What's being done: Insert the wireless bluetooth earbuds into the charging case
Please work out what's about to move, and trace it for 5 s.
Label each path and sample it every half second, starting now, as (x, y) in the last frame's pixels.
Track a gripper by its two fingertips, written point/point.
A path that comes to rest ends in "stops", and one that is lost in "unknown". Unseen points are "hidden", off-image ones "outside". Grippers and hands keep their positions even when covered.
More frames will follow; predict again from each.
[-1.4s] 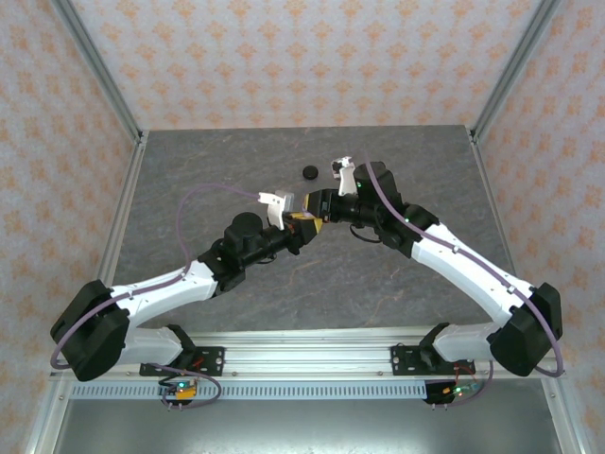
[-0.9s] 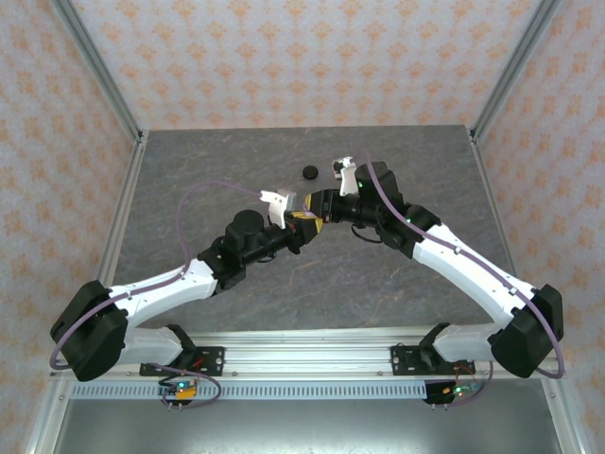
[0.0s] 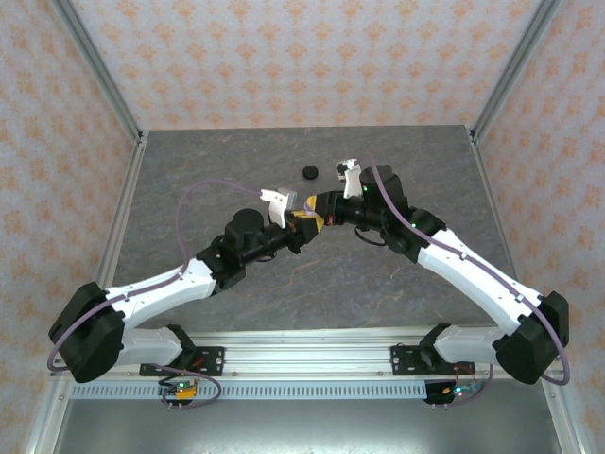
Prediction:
purple round charging case: (308, 209) (309, 208) (311, 208) (313, 211) (316, 220) (316, 220) (316, 220) (319, 223) (323, 226) stops
purple earbud: (306, 207) (308, 207) hidden hidden (319, 222) (319, 223) hidden hidden hidden (332, 230) hidden
robot's left gripper: (316, 215)/(320, 217) (317, 215)/(321, 217) (317, 215)/(321, 218) (318, 218)/(321, 221) (316, 224)/(320, 228) (317, 225)/(320, 229) (317, 225)/(320, 230) (318, 224)/(322, 228) (324, 230)/(327, 235) stops
robot's right gripper: (313, 201)/(314, 201) (311, 202)/(316, 202) (311, 211)/(318, 209) (315, 211)/(323, 209) (317, 207)/(323, 206) (316, 212)/(321, 211) (318, 216)/(321, 215) (318, 215)/(324, 214) (335, 194)/(342, 194) (319, 209)/(322, 209) (318, 211)/(320, 211)

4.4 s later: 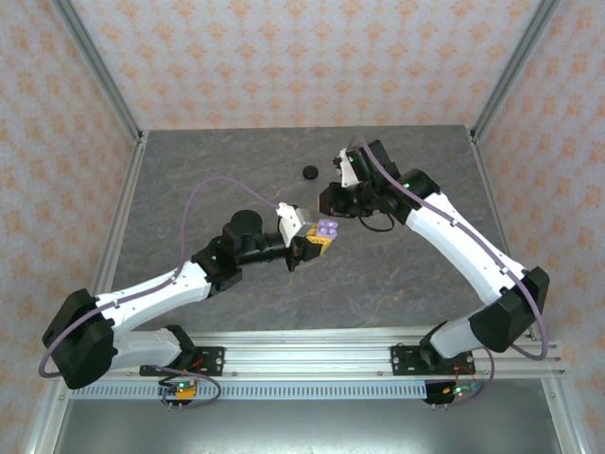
purple round charging case: (326, 228) (325, 229) (324, 223) (324, 208) (320, 201) hidden hidden hidden (317, 209) stops
robot's left gripper: (327, 234)/(329, 239) (326, 232)/(328, 237) (324, 227)/(327, 232) (322, 214)/(327, 217) (315, 208)/(320, 208) (317, 206)/(321, 206) (313, 212)/(321, 211) (290, 215)/(312, 214) (242, 204)/(270, 206) (199, 208)/(234, 213) (199, 210)/(232, 215)
robot's right gripper: (321, 206)/(324, 206) (318, 211)/(320, 212) (321, 211)/(326, 212) (372, 202)/(378, 204) (381, 216)/(388, 219) (380, 219)/(388, 222) (379, 220)/(387, 222) (388, 217)/(400, 221) (421, 214)/(436, 218) (423, 215)/(442, 220) (413, 212)/(433, 216)

